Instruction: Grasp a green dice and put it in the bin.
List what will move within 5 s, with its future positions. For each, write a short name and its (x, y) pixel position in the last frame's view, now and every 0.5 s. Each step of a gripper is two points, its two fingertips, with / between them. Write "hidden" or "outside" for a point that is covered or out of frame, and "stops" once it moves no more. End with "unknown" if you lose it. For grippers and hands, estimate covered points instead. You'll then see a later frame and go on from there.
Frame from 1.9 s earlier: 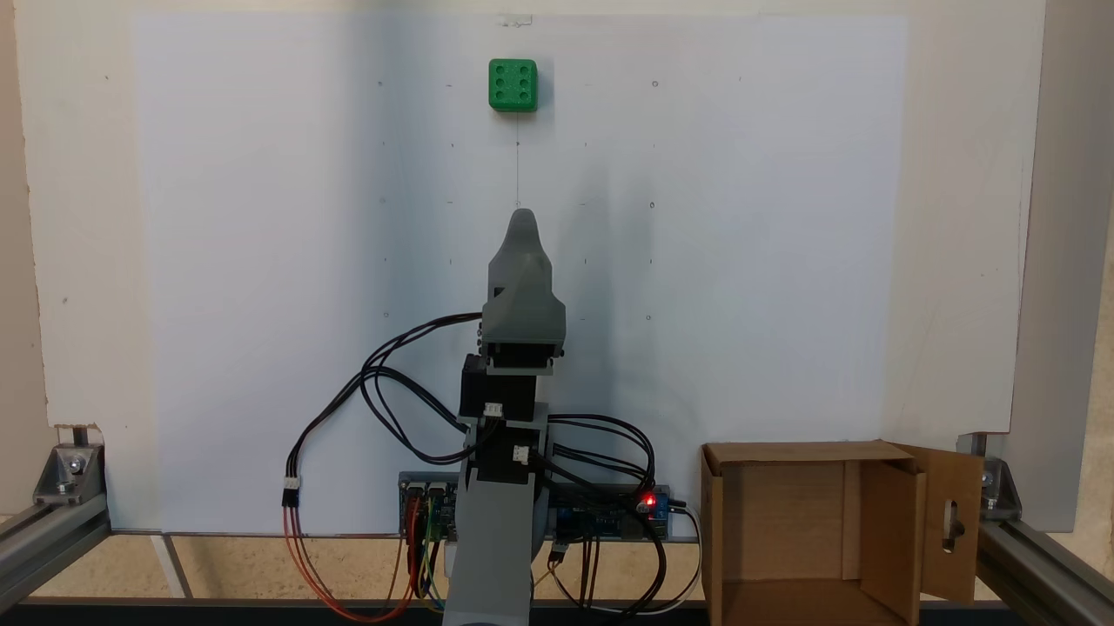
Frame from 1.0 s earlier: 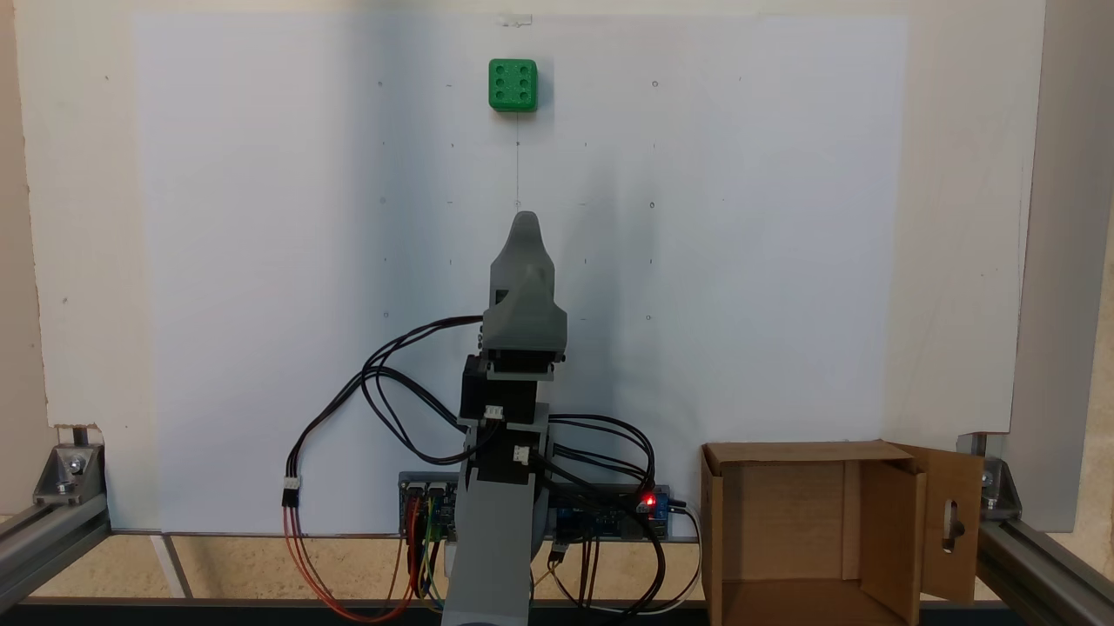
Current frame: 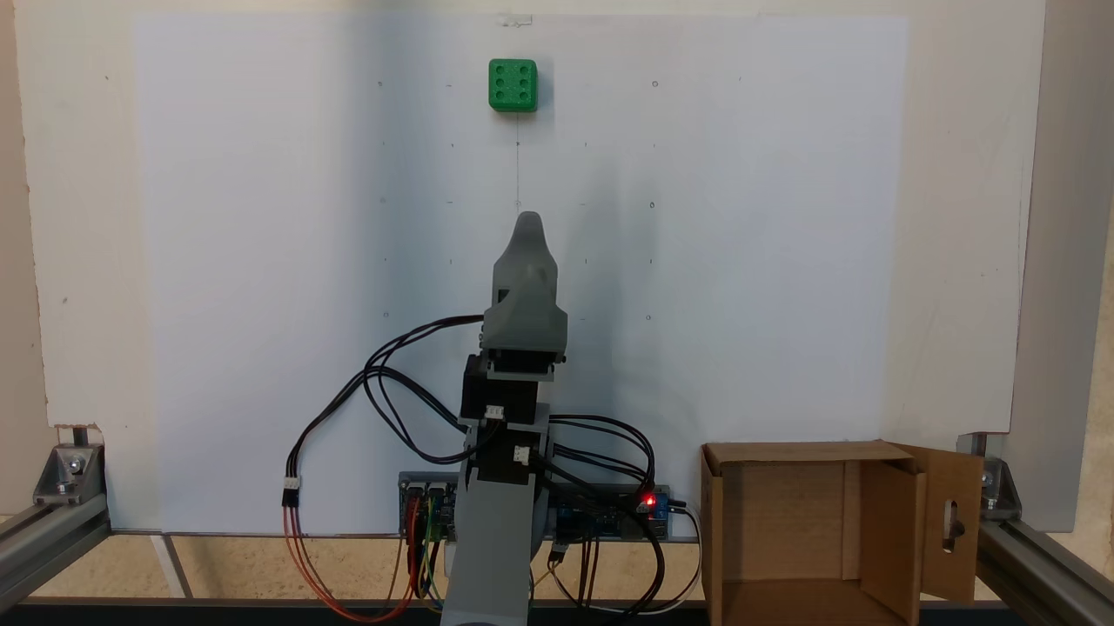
gripper: (513, 358)/(518, 289) (503, 247)/(508, 209) (480, 142)/(488, 154) (499, 82)/(501, 150) outside/(477, 14) outside/(481, 3) outside/(488, 11) outside/(492, 12) outside/(504, 12) outside/(507, 18) outside/(508, 20)

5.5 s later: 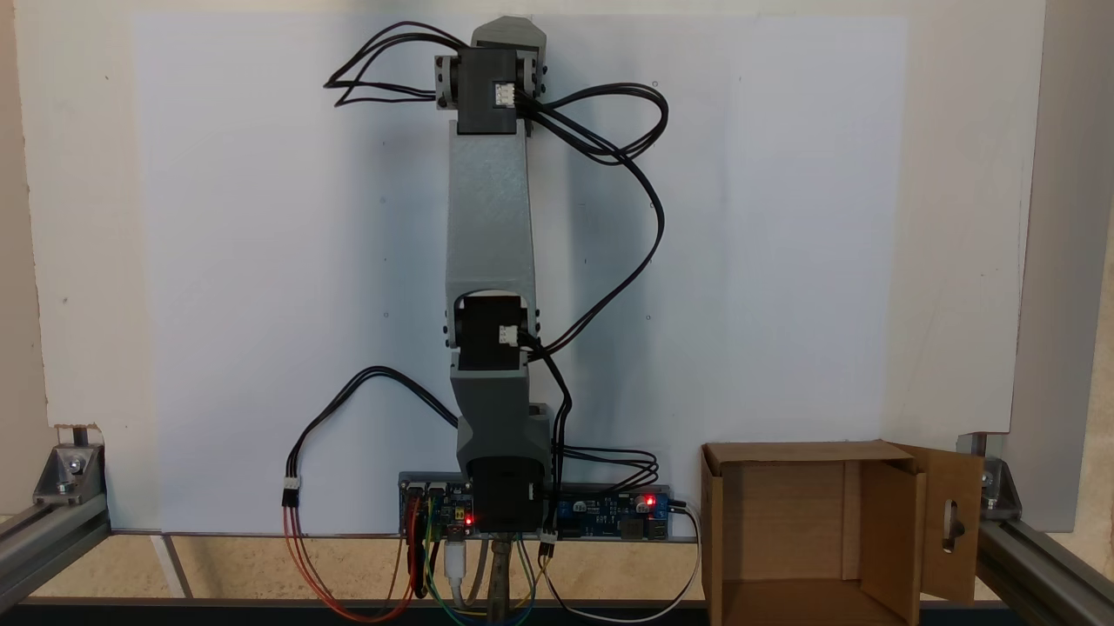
gripper: outside/(509, 21) outside/(509, 26) outside/(514, 26) outside/(514, 25) outside/(524, 31) (590, 52)/(579, 93) (918, 352)/(876, 367) (863, 568)/(825, 566) (915, 584)/(875, 580) (1016, 564)/(924, 560) (979, 248)/(907, 285)

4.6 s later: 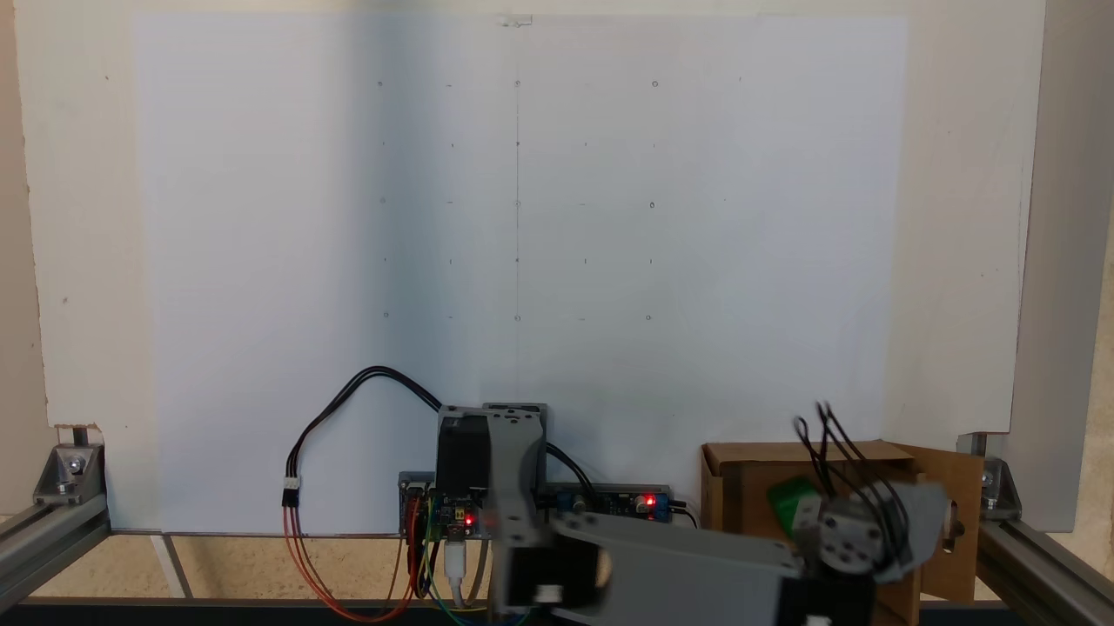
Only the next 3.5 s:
gripper: (1044, 539)/(951, 541) (882, 159)/(832, 207) (465, 94)/(483, 131) (467, 162)/(486, 158) (482, 185)/(496, 167) (486, 269)/(498, 225) (483, 352)/(495, 284) (484, 351)/(495, 284)

